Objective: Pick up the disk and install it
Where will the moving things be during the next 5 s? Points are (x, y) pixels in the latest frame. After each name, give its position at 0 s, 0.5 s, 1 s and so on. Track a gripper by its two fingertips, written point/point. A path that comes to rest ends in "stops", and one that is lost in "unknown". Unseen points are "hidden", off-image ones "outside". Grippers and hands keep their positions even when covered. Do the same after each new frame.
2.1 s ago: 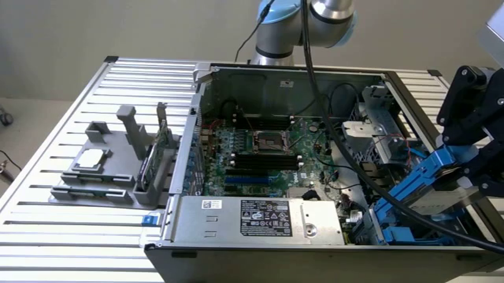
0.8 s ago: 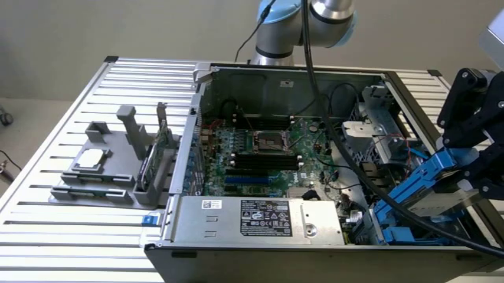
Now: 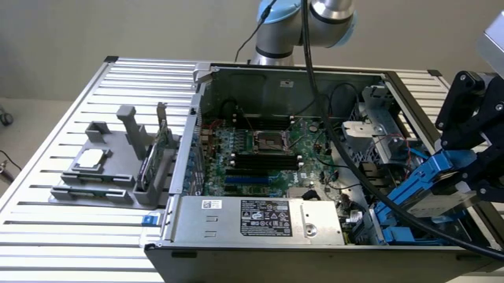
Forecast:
hard disk in blue caddy: (428, 193) (428, 193) (429, 193) (429, 193) (430, 193) (429, 195) (428, 197) (427, 198) (426, 200) stops
gripper: (428, 179)/(437, 198) (430, 178)/(440, 197) (431, 177)/(441, 197) (431, 178)/(441, 197) (432, 178)/(442, 198) (431, 180)/(441, 200) (429, 182)/(438, 202) (426, 185)/(436, 204) (424, 187)/(433, 206) (422, 188)/(431, 207) (421, 190)/(430, 209)

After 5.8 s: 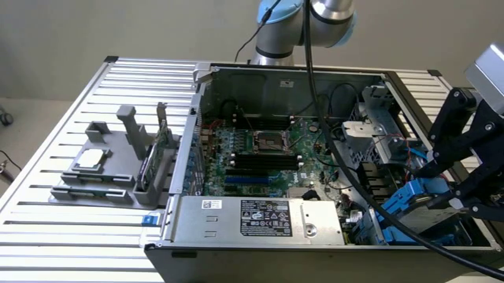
hard disk in blue caddy: (414, 211) (414, 211) (409, 216) (401, 224) stops
gripper: (420, 187)/(432, 212) (420, 187)/(432, 212) (420, 186)/(432, 211) (417, 180)/(429, 205) (417, 180)/(429, 205) (417, 180)/(429, 205) (421, 187)/(427, 199) (424, 195)/(424, 196) (423, 198)/(423, 198) (424, 200)/(425, 201) (425, 203)/(425, 203)

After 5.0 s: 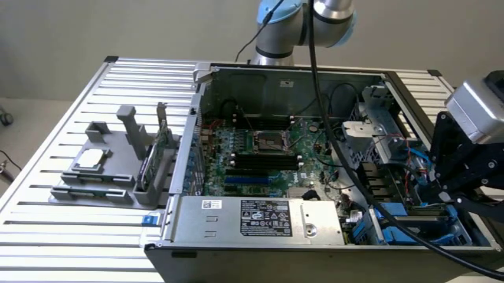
gripper: (425, 203)/(425, 203) (424, 205)/(424, 206) (422, 208)/(422, 209) (420, 210)/(421, 211) (418, 210)/(418, 211) (415, 210)/(415, 211) (413, 212)/(413, 213) stops

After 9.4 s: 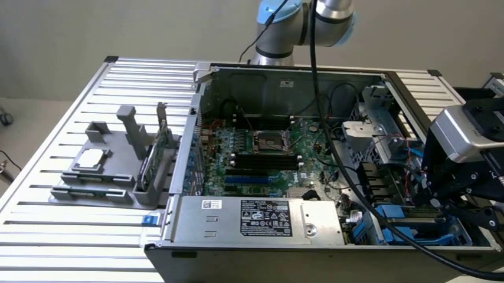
gripper: (418, 207)/(418, 208) (419, 207)/(419, 207) (421, 205)/(421, 206) (423, 203)/(424, 204) (426, 201)/(426, 202) (429, 200)/(429, 200) (431, 198)/(431, 199) (434, 197)/(434, 198) (436, 196)/(436, 197) (439, 195)/(439, 196) (441, 195)/(441, 195)

